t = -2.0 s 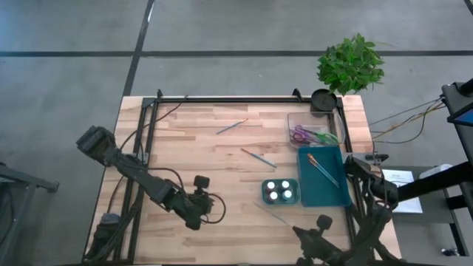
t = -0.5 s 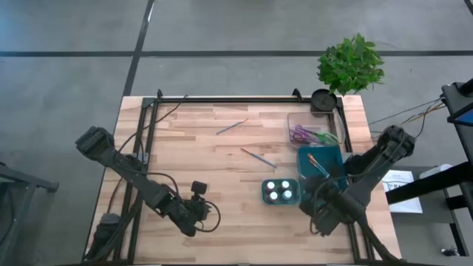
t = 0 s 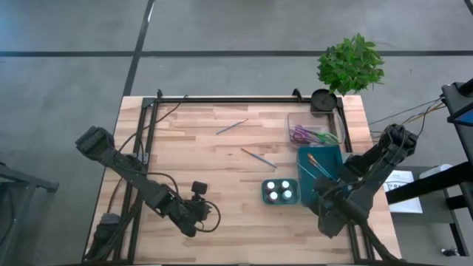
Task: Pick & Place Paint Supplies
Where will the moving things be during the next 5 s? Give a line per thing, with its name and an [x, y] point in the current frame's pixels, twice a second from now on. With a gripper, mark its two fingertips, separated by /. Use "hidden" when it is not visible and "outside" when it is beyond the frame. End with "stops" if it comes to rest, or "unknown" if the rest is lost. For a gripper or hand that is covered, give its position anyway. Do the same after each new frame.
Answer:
thin blue paintbrush: [314, 177] [318, 181] [321, 184] stops
robot's left gripper: [212, 208]/[211, 211] [212, 208]/[211, 212] [211, 210]/[210, 213] [211, 211]/[210, 214] [212, 208]/[211, 212] [205, 175]/[205, 179] [194, 140]/[195, 144] [182, 123]/[184, 126] [174, 118]/[176, 121] stops
robot's right gripper: [321, 183]/[321, 183] [334, 185]/[334, 185] [332, 189]/[332, 189] [331, 193]/[336, 186] [306, 197]/[311, 181] [265, 143]/[271, 128] [243, 132]/[246, 120] [246, 120]/[247, 110] [239, 135]/[242, 125] [241, 143]/[246, 133] [241, 148]/[245, 139]

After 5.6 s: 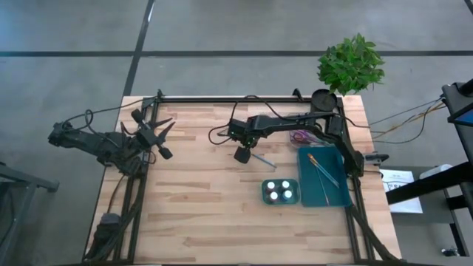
blue paintbrush with orange tip: [259, 157] [257, 155] [256, 146] [289, 159] [314, 172] [321, 180] [317, 181] [309, 186] stops
robot's right gripper: [242, 152]/[246, 143] [243, 151]/[243, 149] [237, 137]/[237, 137] [269, 137]/[269, 137] [302, 152]/[302, 152] [308, 157]/[308, 157] [308, 160]/[311, 158] [283, 143]/[288, 136] [251, 120]/[255, 114] [248, 114]/[250, 108] [251, 118]/[250, 112]

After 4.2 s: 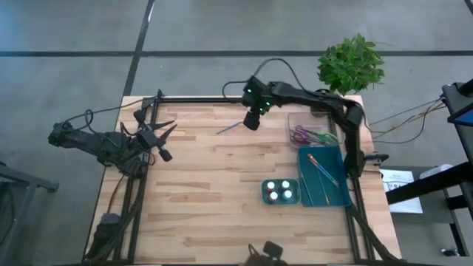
blue paintbrush with orange tip: [232, 126] [232, 126] [232, 126] [232, 126] [232, 126] [232, 127] [233, 127] [239, 124] [255, 130] [278, 151] [301, 166]
robot's right gripper: [248, 117]/[251, 111] [250, 116]/[251, 110] [249, 120]/[248, 114] [248, 121]/[247, 115] [249, 124]/[247, 118] [248, 127]/[246, 121] [247, 123]/[247, 123] [249, 122]/[249, 122] [268, 138]/[268, 138] [298, 161]/[298, 161] [321, 178]/[321, 178]

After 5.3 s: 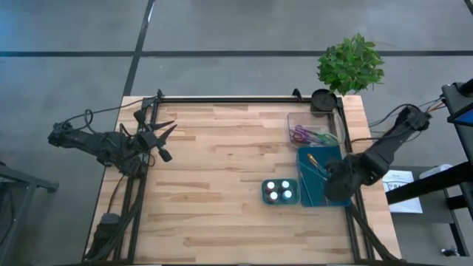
robot's left gripper: [176, 121]/[178, 124] [177, 123]/[179, 126] [178, 124]/[180, 127] [181, 124]/[183, 128] [188, 140]/[187, 142] [190, 160]/[190, 161] [188, 165]/[188, 166] [188, 168]/[188, 168] [191, 164]/[191, 164] [190, 166]/[190, 166] [187, 162]/[187, 162]
robot's right gripper: [330, 182]/[330, 182] [341, 185]/[341, 185] [340, 186]/[342, 184] [316, 171]/[321, 163] [309, 171]/[312, 160] [305, 177]/[308, 166] [305, 176]/[308, 165] [304, 178]/[307, 166] [304, 179]/[306, 167] [304, 180]/[306, 168] [304, 183]/[305, 171]

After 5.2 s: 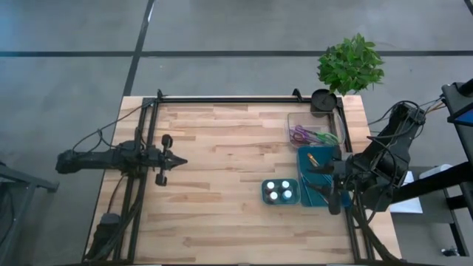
robot's right gripper: [304, 183]/[305, 171] [302, 183]/[304, 170] [269, 193]/[267, 180] [281, 189]/[276, 178] [301, 182]/[297, 171] [311, 178]/[306, 167] stops

